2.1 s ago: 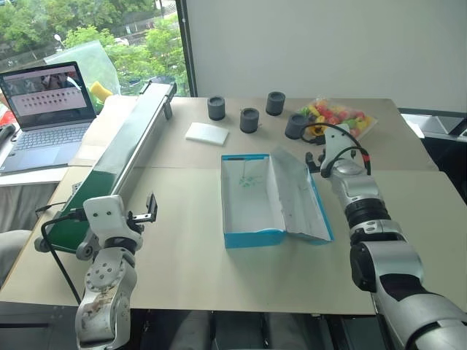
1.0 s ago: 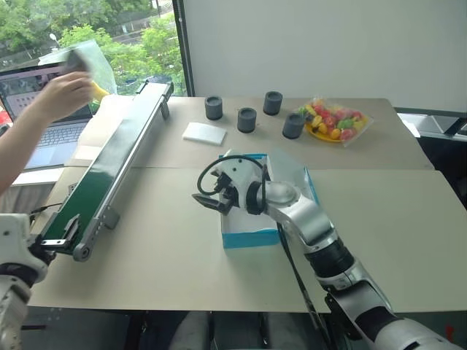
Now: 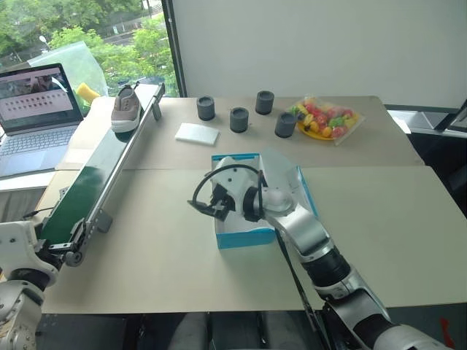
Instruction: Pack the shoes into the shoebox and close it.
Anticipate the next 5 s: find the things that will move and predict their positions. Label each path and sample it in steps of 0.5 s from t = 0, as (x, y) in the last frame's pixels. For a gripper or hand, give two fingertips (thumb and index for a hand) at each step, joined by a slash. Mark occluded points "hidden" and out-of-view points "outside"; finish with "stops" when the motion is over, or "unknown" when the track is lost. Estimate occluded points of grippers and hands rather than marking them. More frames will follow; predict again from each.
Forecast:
grey sneaker with white sole: (126, 111) (111, 135) (95, 159) (78, 189) (65, 210) (67, 211) (69, 210) (82, 182) (175, 162) (213, 156) (212, 151)
left gripper: (42, 222)/(83, 219) (42, 226)/(83, 223) (38, 230)/(78, 226) (36, 227)/(76, 224) (39, 229)/(74, 225) (45, 228)/(62, 225) (47, 227)/(61, 225) (63, 201)/(75, 198) (155, 181)/(165, 180) (190, 175)/(201, 175) (188, 170)/(202, 172)
right gripper: (188, 202)/(205, 175) (183, 201)/(200, 175) (183, 197)/(202, 172) (185, 195)/(203, 171) (185, 191)/(206, 169) (185, 185)/(210, 165) (186, 184)/(210, 163) (188, 171)/(212, 155) (200, 146)/(207, 145) (198, 149)/(206, 152) (207, 148)/(210, 152)

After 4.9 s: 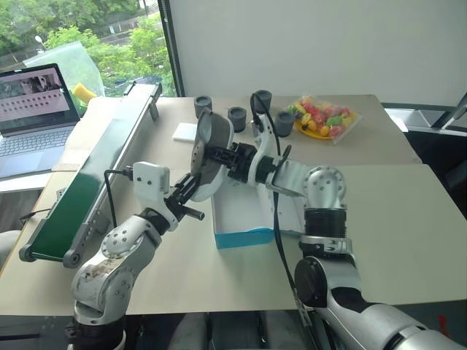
grey sneaker with white sole: (212, 155) (225, 153) (255, 175) (247, 202) (242, 205) stops
grey sneaker with white sole: hidden hidden hidden hidden hidden hidden (82, 100) (127, 104) (114, 124) (98, 147) (82, 173)
left gripper: (189, 174)/(201, 174) (189, 174)/(206, 181) (198, 208)/(212, 217) (203, 206)/(216, 214) (203, 206)/(217, 215) (148, 206)/(175, 210) (65, 211)/(110, 210) (61, 219)/(96, 224) (57, 219)/(93, 223) (49, 223)/(86, 225) (39, 231)/(77, 230)
right gripper: (207, 152)/(209, 155) (220, 150)/(223, 152) (250, 173)/(252, 167) (240, 201)/(244, 195) (226, 192)/(235, 184) (209, 175)/(219, 162) (196, 196)/(213, 173) (192, 218)/(207, 190) (193, 223)/(205, 192) stops
human hand: outside outside outside outside outside outside (51, 100)/(55, 95) (2, 136)/(5, 129) (3, 190)/(5, 183) (3, 197)/(5, 196) (1, 190)/(4, 198)

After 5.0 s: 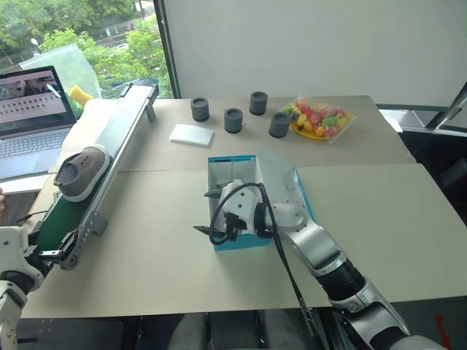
grey sneaker with white sole: (82, 173) (65, 202) (70, 205) (146, 144) (196, 159) (207, 156) (205, 151) (225, 134) (231, 171) (226, 185) (221, 200)
left gripper: (39, 231)/(77, 230) (34, 236)/(71, 233) (54, 223)/(86, 220) (131, 166)/(159, 167) (182, 177)/(208, 180) (191, 177)/(218, 181) (181, 182)/(215, 188) (181, 195)/(209, 214) (171, 209)/(196, 235) (176, 210)/(200, 236) (180, 211)/(204, 237)
right gripper: (193, 227)/(204, 195) (195, 224)/(206, 192) (194, 212)/(208, 186) (185, 168)/(207, 163) (199, 156)/(211, 161) (207, 152)/(212, 158) (208, 145)/(212, 150) (228, 131)/(233, 133) (230, 163)/(233, 158) (224, 180)/(228, 175) (218, 196)/(223, 192)
human hand: (1, 190)/(4, 198) (2, 189)/(8, 197) (5, 186)/(22, 196) (18, 192)/(20, 199) (14, 195)/(14, 202) (13, 196)/(12, 203) (9, 196)/(9, 203) outside (8, 195)/(9, 203) outside outside

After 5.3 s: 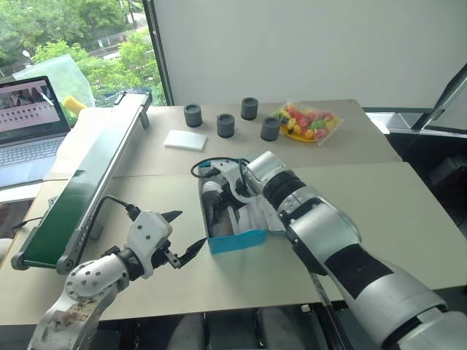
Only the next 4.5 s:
grey sneaker with white sole: (238, 210) (237, 206) (235, 203) (240, 203) (241, 203) (245, 200) (247, 192) hidden hidden hidden
grey sneaker with white sole: (218, 209) (221, 199) (219, 195) (224, 196) (225, 196) (229, 193) (231, 188) hidden hidden hidden
blue shoebox with hinged lid: (249, 203) (251, 200) (250, 199) (255, 199) (256, 199) (262, 193) (262, 177) (245, 179) (235, 186) (234, 186)
left gripper: (182, 211)/(207, 238) (182, 209)/(206, 234) (181, 206)/(204, 232) (179, 207)/(203, 232) (176, 211)/(199, 237) (177, 207)/(198, 235) (178, 204)/(199, 232) (177, 205)/(198, 232) (173, 206)/(196, 233) (169, 206)/(193, 232)
right gripper: (214, 206)/(220, 202) (213, 186)/(217, 182) (214, 186)/(217, 182) (242, 168)/(246, 166) (263, 231)/(267, 227) (285, 236)/(289, 232) (305, 192)/(310, 190) (261, 167)/(266, 166) (215, 177)/(219, 175) (202, 192)/(207, 190)

